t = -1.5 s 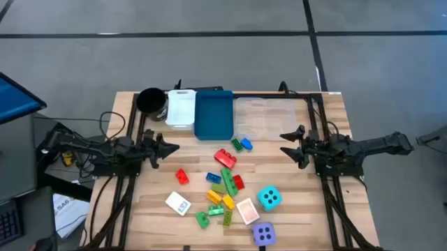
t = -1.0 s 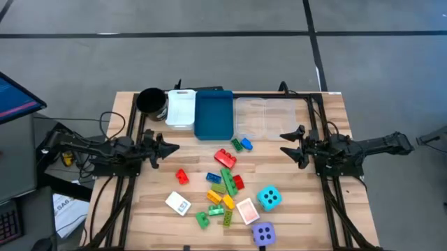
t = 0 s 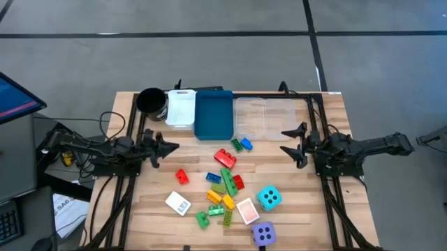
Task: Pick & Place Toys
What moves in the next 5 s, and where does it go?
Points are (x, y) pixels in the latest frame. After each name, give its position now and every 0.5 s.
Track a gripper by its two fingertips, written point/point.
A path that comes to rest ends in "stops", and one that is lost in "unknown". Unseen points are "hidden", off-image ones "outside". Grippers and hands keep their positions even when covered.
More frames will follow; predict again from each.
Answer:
small red toy brick: (182, 176) (182, 176) (182, 176) (182, 176) (182, 176) (182, 175) (184, 174) (185, 174) (187, 174) (190, 175) (192, 175)
robot's left gripper: (180, 145)/(180, 145) (180, 145)/(180, 145) (186, 152)/(186, 152) (191, 154)/(189, 164) (183, 159)/(179, 172) (181, 171)/(174, 182) (186, 169)/(179, 180) (188, 170)/(180, 179) (189, 170)/(181, 179) (190, 175)/(188, 178) (191, 175)/(189, 177)
robot's right gripper: (280, 146)/(281, 132) (282, 144)/(283, 130) (285, 142)/(284, 130) (285, 138)/(284, 126) (283, 141)/(282, 129) (279, 140)/(280, 129) stops

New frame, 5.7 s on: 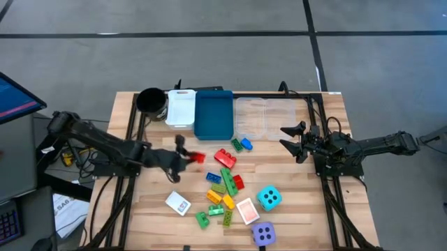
small red toy brick: (198, 158) (181, 115) (180, 99) (183, 104) (184, 109) stops
robot's left gripper: (197, 153)/(197, 156) (179, 111)/(181, 114) (180, 97)/(181, 100) (183, 105)/(184, 108) (180, 101)/(185, 107) (187, 107)/(192, 117) (196, 138)/(196, 149) (205, 160)/(204, 170) (208, 168)/(205, 178) (209, 168)/(205, 181) (212, 171)/(208, 183)

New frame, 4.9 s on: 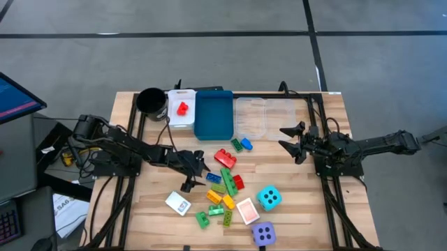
robot's left gripper: (210, 172)/(206, 185) (213, 150)/(212, 165) (205, 124)/(208, 138) (205, 127)/(208, 139) (205, 127)/(208, 139) (205, 127)/(208, 139) (205, 127)/(208, 139) (205, 127)/(208, 139) (209, 143)/(208, 156) (226, 170)/(225, 173) (221, 165)/(221, 165)
robot's right gripper: (278, 141)/(279, 130) (277, 163)/(274, 148) (267, 176)/(264, 160) (273, 186)/(268, 170) (276, 191)/(271, 173) (279, 191)/(276, 171) (284, 184)/(285, 164) (271, 193)/(276, 176) (268, 205)/(273, 186) (285, 194)/(289, 173) (277, 209)/(280, 191)

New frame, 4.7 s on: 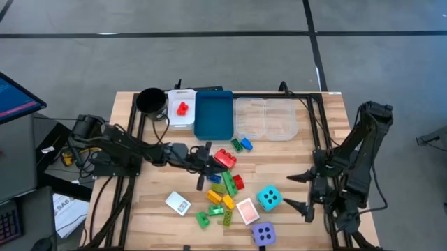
large turquoise die: (269, 198) (269, 198) (269, 198) (269, 198) (269, 198) (270, 194) (272, 178) (278, 163) (290, 156) (294, 153) (294, 153)
blue toy brick: (214, 178) hidden hidden hidden hidden hidden hidden (159, 180) (152, 181) stops
long green toy brick: (229, 181) (229, 181) (229, 181) (229, 181) (229, 181) (223, 180) (202, 176) (182, 171) (177, 168) stops
dark red toy brick: (238, 182) (238, 182) (238, 182) hidden hidden hidden hidden (190, 165) (186, 163) stops
lime green toy brick: (219, 188) hidden hidden (219, 188) (219, 188) (214, 187) (196, 187) (178, 186) (172, 184) stops
orange toy brick: (214, 197) (214, 197) (214, 197) (214, 197) (214, 197) (211, 199) (201, 208) (193, 215) stops
yellow toy brick: (228, 202) (228, 202) (228, 202) (228, 202) (228, 202) (227, 202) (223, 203) (220, 204) stops
small green toy brick: (216, 210) (216, 210) (216, 210) (216, 210) (216, 210) (216, 211) (215, 217) (214, 222) stops
small green toy brick: (203, 220) (203, 220) (203, 220) (203, 220) (203, 220) (201, 221) (194, 226) (189, 231) stops
robot's left gripper: (227, 169)/(227, 169) (220, 172)/(220, 172) (246, 192)/(246, 192) (263, 201)/(263, 201) (263, 197)/(263, 197) (263, 197)/(263, 197) (258, 184)/(258, 184) (249, 171)/(249, 171) (252, 163)/(252, 163) (212, 156)/(212, 156) (199, 154)/(199, 154)
robot's right gripper: (283, 200)/(286, 179) (275, 211)/(278, 193) (277, 198)/(281, 179) (277, 191)/(282, 171) (277, 191)/(282, 171) (277, 191)/(282, 171) (277, 190)/(282, 171) (277, 191)/(282, 171) (277, 192)/(282, 172) (273, 189)/(279, 173) (275, 178)/(287, 168)

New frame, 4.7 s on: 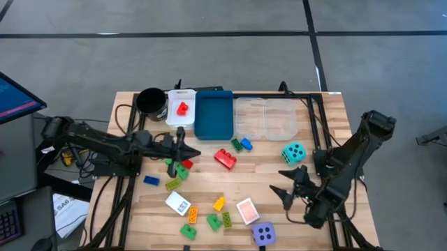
large turquoise die: (294, 153) (294, 153) (294, 153) (294, 153) hidden (293, 153) (281, 160) (283, 173) (284, 178) hidden (274, 174)
robot's right gripper: (269, 185)/(278, 171) (283, 169)/(298, 160) (297, 164)/(305, 160) (298, 151)/(298, 151) (298, 147)/(298, 147) (293, 150)/(293, 150) (273, 161)/(273, 161) (278, 154)/(278, 154) (294, 167)/(294, 167) (294, 179)/(294, 179) (282, 176)/(282, 176)

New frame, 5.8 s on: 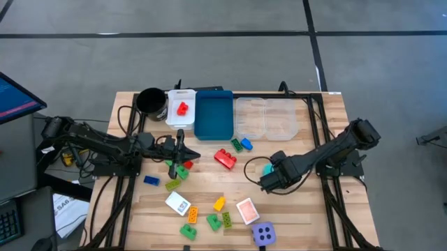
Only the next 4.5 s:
large turquoise die: (274, 174) (271, 174) (268, 174) (260, 173) stops
robot's right gripper: (284, 173)/(284, 173) (288, 172)/(288, 172) (282, 175)/(282, 175) (269, 176)/(269, 176) (265, 179)/(265, 179) (256, 179)/(256, 179) (250, 185)/(257, 172) (250, 189)/(259, 171) (255, 181)/(265, 164) (272, 186)/(283, 170)

